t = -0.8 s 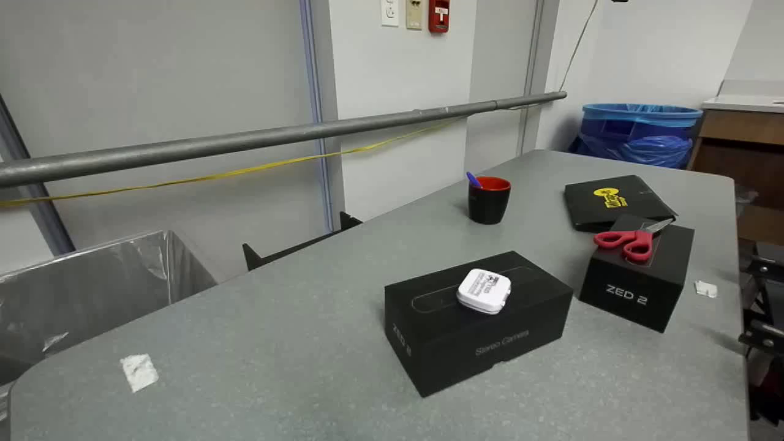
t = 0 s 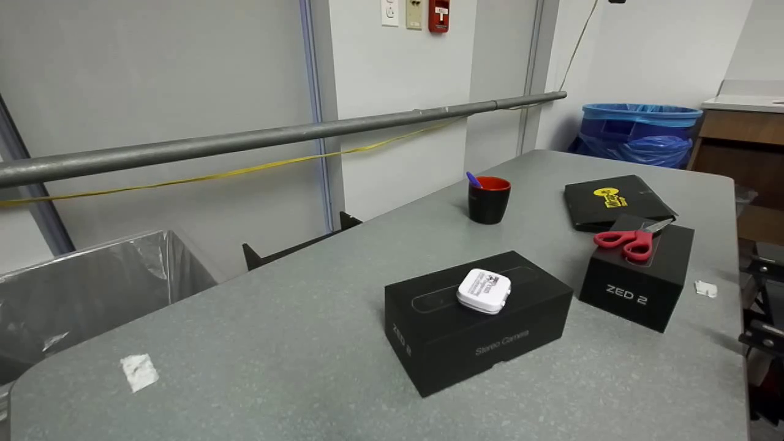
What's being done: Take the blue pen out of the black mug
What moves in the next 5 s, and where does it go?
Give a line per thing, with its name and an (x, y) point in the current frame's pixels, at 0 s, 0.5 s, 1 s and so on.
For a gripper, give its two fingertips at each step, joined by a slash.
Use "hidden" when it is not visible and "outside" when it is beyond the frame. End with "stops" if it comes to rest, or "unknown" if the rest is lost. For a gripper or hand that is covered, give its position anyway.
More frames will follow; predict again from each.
gripper: (617, 1)/outside (556, 58)/(559, 54) (534, 79)/(537, 77) (519, 107)/(521, 109) (499, 137)/(499, 145) (497, 141)/(499, 149) (489, 155)/(491, 165) (480, 164)/(477, 176) (473, 172)/(470, 181) (469, 176)/(468, 179) (472, 165)/(471, 167)

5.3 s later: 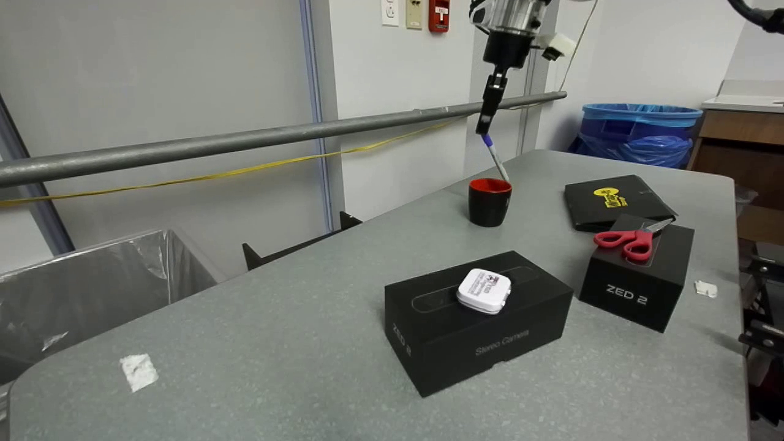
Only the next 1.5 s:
blue-capped pen: (496, 157) (511, 175) (499, 243) (484, 256)
gripper: (483, 132)/(483, 133) (494, 145)/(497, 145) (475, 225)/(477, 228) (460, 222)/(464, 231)

